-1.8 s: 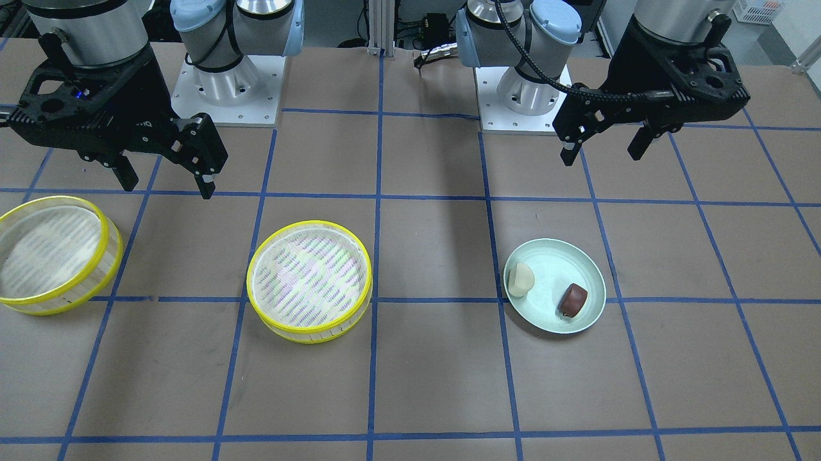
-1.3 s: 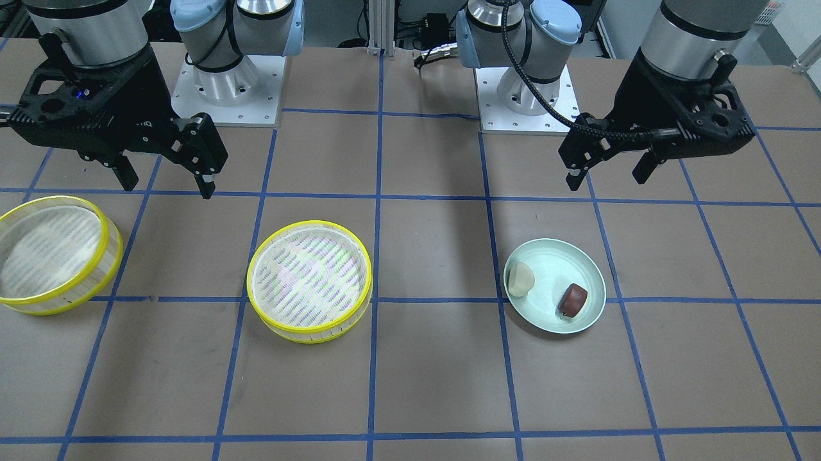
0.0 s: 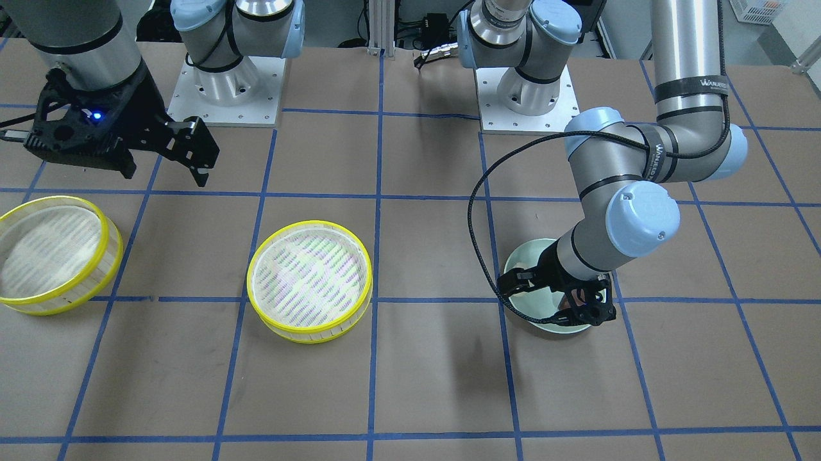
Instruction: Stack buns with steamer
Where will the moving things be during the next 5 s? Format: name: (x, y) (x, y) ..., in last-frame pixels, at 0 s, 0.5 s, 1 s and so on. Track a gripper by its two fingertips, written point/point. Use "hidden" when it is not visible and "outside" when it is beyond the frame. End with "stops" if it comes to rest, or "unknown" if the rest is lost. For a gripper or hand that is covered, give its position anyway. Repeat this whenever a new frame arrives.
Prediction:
white bun: hidden (521, 278) (521, 278) (521, 278) (524, 281) (534, 289) (448, 281) (386, 280) (365, 288) (344, 296) (335, 300)
yellow-rimmed steamer tray: (54, 255) (54, 255) (54, 255) (54, 255) (53, 255) (52, 255) (48, 250) (62, 244) (89, 240) (116, 235) (182, 244)
robot's left gripper: (548, 289)/(504, 294) (537, 290)/(495, 296) (538, 283)/(498, 289) (530, 286)/(503, 290) (519, 288)/(517, 289) (539, 295)/(536, 296) (457, 277)/(455, 278) (350, 260)/(347, 261) (327, 253)/(324, 254) (345, 247)/(315, 257) (356, 240)/(308, 255)
robot's right gripper: (201, 182)/(134, 175) (83, 181)/(15, 176) (1, 197)/outside outside (6, 245)/outside (1, 252)/outside outside outside outside (26, 224)/(20, 224) (110, 239)/(104, 239)

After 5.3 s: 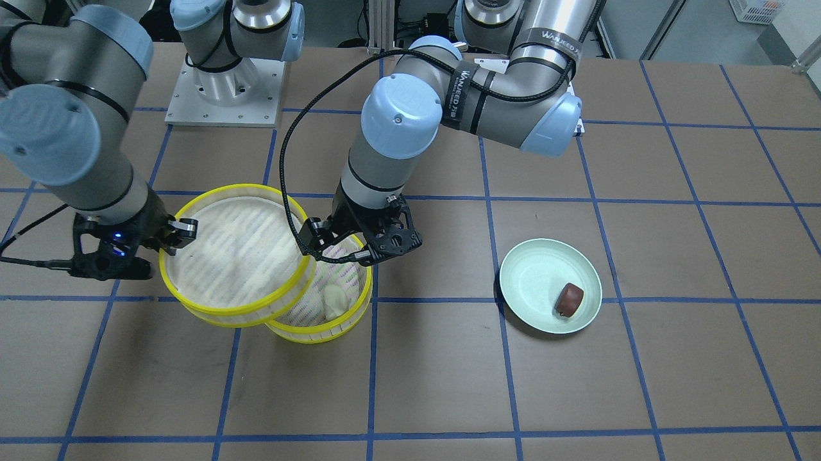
brown bun: (571, 300) (571, 300) (571, 300) (571, 300) (571, 300) (571, 300) (571, 300) (571, 300) (566, 299) (556, 297) (547, 295)
yellow-rimmed steamer tray: (239, 255) (264, 259) (290, 263) (310, 267) (309, 268) stops
robot's left gripper: (365, 242)/(316, 258) (426, 243)/(376, 256) (533, 242)/(484, 252) (605, 247)/(560, 253) (617, 279)/(575, 285) (619, 292)/(577, 299) (617, 292)/(575, 299) (600, 287)/(561, 294) (592, 294)/(559, 300) (574, 303)/(566, 304) (558, 297)/(555, 298)
robot's right gripper: (174, 249)/(169, 249) (221, 256)/(216, 256) (245, 262)/(240, 262) (249, 272)/(244, 272) (245, 272)/(240, 272) (245, 273)/(240, 273) (251, 269)/(217, 270) (234, 196)/(164, 195) (207, 157)/(135, 151) (196, 158)/(123, 151) (194, 160)/(121, 153)

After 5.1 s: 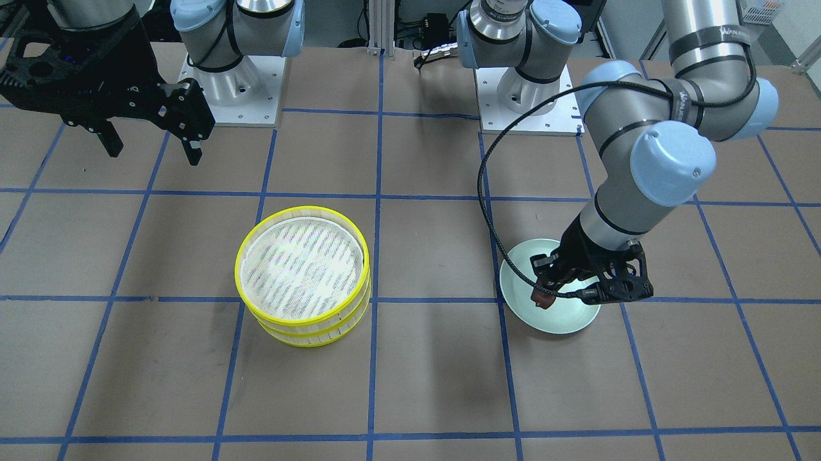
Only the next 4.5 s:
brown bun: (544, 295) (453, 265) (389, 264) (328, 267) (296, 265) (272, 263) stops
robot's left gripper: (548, 289)/(545, 289) (460, 258)/(457, 259) (362, 241)/(359, 241) (340, 252)/(334, 254) (359, 241)/(311, 251) (470, 250)/(414, 255) (588, 197)/(527, 204) (615, 169)/(553, 179) (613, 166)/(552, 175) (616, 162)/(555, 171)

